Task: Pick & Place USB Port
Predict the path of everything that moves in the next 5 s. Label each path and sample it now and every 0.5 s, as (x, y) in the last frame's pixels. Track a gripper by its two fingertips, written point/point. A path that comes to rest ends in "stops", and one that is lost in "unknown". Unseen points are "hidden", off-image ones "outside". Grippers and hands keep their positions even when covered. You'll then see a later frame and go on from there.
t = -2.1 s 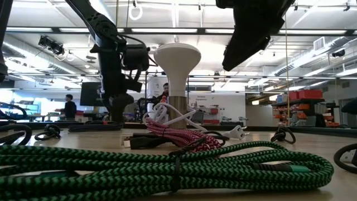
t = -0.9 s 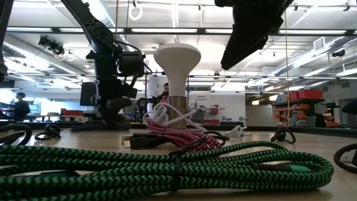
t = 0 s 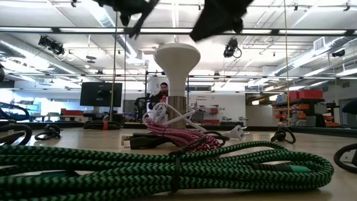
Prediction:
black coiled cable: (142, 17) (142, 7) (151, 4) (168, 1) (172, 2) hidden hidden hidden hidden hidden hidden
robot's left gripper: (151, 6)/(151, 5) outside outside outside outside outside (154, 9)/outside (150, 21)/(146, 7) stops
robot's right gripper: (189, 34)/(193, 38) (169, 5)/(173, 10) outside outside outside outside outside outside outside outside outside

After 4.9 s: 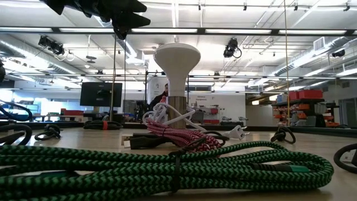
black cable with red strap: (103, 125) (103, 125) (103, 125) (103, 125) (103, 121) (104, 110) (105, 99) (72, 69) (18, 49) hidden hidden
robot's left gripper: (149, 21)/(146, 9) (149, 23)/(145, 11) (116, 60)/(121, 61) (103, 94)/(109, 95) (100, 114)/(107, 116) (99, 129)/(106, 130) (107, 111)/(108, 111) (69, 70)/(70, 69) outside outside outside
robot's right gripper: outside outside outside/(306, 7) outside/(242, 4) outside/(235, 4) (234, 0)/(234, 5) (231, 6)/(231, 11) (221, 5)/(222, 10) (218, 1)/(220, 6) outside outside

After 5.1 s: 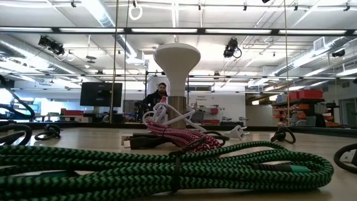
short knotted black cable: (48, 133) (48, 133) (48, 133) (48, 133) (48, 133) (48, 133) (48, 133) (49, 133) (52, 133) (53, 131) (31, 101)
robot's left gripper: outside outside outside outside outside outside (36, 81)/(14, 82) (49, 116)/(31, 119) (63, 126)/(46, 130) (54, 138)/(51, 139) (19, 105)/(17, 105)

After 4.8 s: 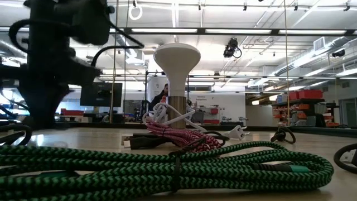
short knotted black cable: (46, 123) (9, 68) hidden hidden hidden hidden hidden hidden hidden hidden hidden
short knotted black cable: (283, 135) (283, 135) (283, 135) (283, 135) (283, 135) (283, 135) (283, 135) (283, 135) (282, 135) (276, 136) (258, 106)
robot's left gripper: (43, 124)/(41, 124) outside outside outside outside outside (85, 57)/(78, 44) (117, 62)/(113, 55) (125, 60)/(123, 55) (129, 58)/(127, 54) (141, 49)/(140, 43)
robot's right gripper: outside outside (217, 1)/(218, 7) outside/(219, 5) outside/(220, 0) outside outside/(238, 9) (276, 86)/(277, 88) (285, 126)/(288, 130) (275, 141)/(278, 142) (257, 114)/(257, 115)

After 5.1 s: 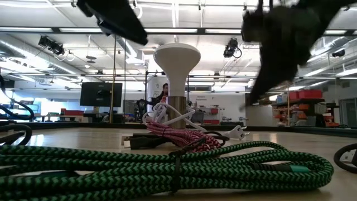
short knotted black cable: (254, 100) (228, 4) hidden hidden hidden hidden hidden hidden hidden hidden hidden
robot's left gripper: (147, 42)/(147, 36) (178, 8)/(179, 1) outside outside outside outside outside outside outside outside (211, 12)/outside
robot's right gripper: (250, 97)/(250, 97) outside outside outside outside outside outside outside outside outside outside

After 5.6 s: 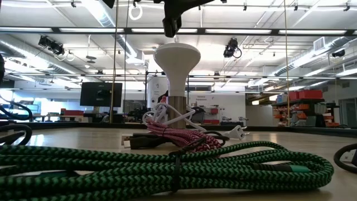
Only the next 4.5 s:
robot's left gripper: outside outside outside outside outside outside outside outside outside (49, 27)/(47, 17)
robot's right gripper: outside outside outside outside outside (241, 8)/(241, 11) (240, 6)/(240, 10) (239, 5)/(239, 8) (239, 4)/(238, 7) (242, 12)/(240, 17)

